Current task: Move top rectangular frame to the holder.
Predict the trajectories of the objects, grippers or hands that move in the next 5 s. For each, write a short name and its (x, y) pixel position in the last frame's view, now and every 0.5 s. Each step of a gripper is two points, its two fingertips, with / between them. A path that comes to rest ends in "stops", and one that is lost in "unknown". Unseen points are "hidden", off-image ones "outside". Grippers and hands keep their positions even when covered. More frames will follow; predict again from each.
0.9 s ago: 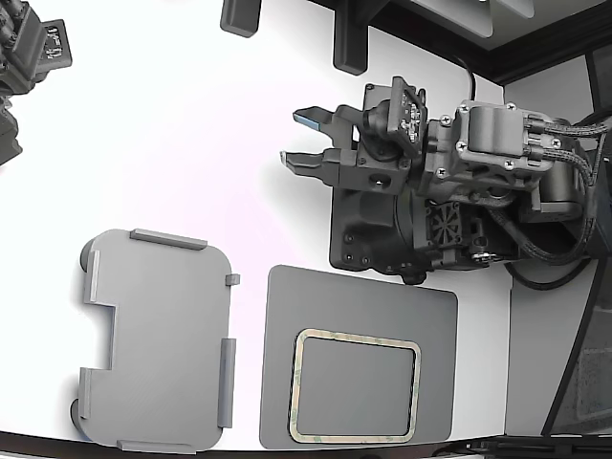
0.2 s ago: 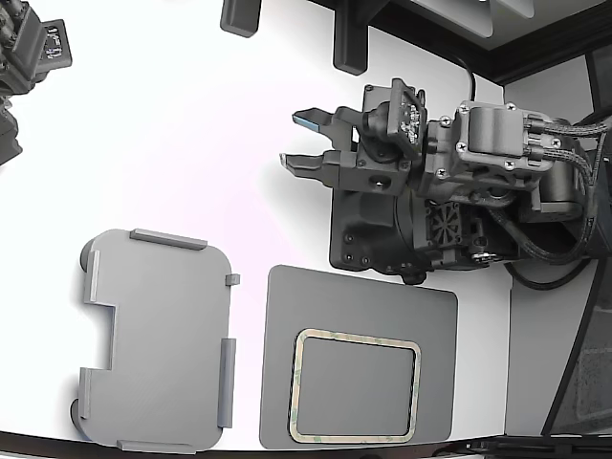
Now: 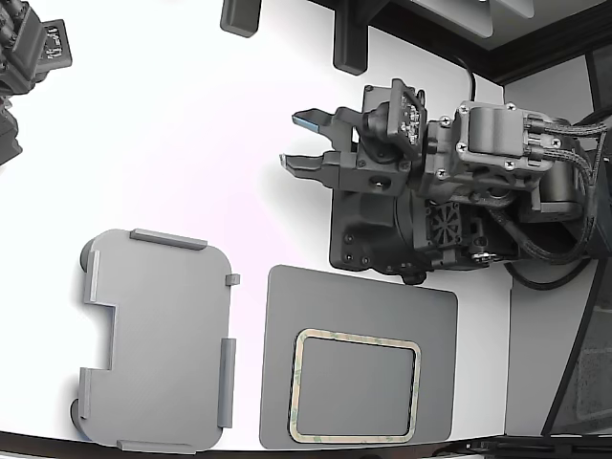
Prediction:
beige rectangular frame: (356, 388) (356, 388) (356, 388) (356, 388) (356, 388) (356, 388) (356, 388) (356, 388) (356, 388) (357, 391) (353, 401)
right gripper: (293, 119)/(280, 160) (300, 109)/(289, 152) (292, 172)/(285, 225) (334, 266)/(330, 308) (356, 323)/(354, 358) (348, 322)/(345, 358) (342, 320)/(339, 353) (338, 320)/(336, 350) (336, 329)/(335, 341) (336, 333)/(335, 340) (339, 337)/(337, 343)

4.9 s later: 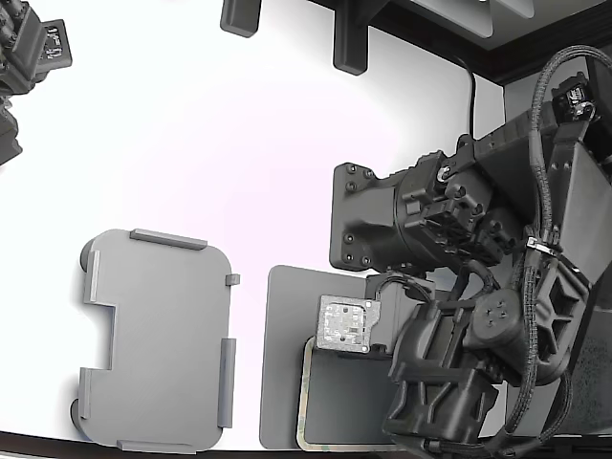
beige rectangular frame: (366, 397) (300, 419) (181, 351) (174, 349) (168, 347) (162, 345) stops
right gripper: (344, 337)/(343, 343) (316, 337)/(312, 343) (238, 305)/(235, 309) (230, 302)/(227, 306) (222, 300)/(219, 304) (214, 297)/(211, 301) (216, 298)/(213, 302) (216, 296)/(210, 301) (216, 283)/(202, 289) (235, 208)/(215, 226) (277, 117)/(261, 155)

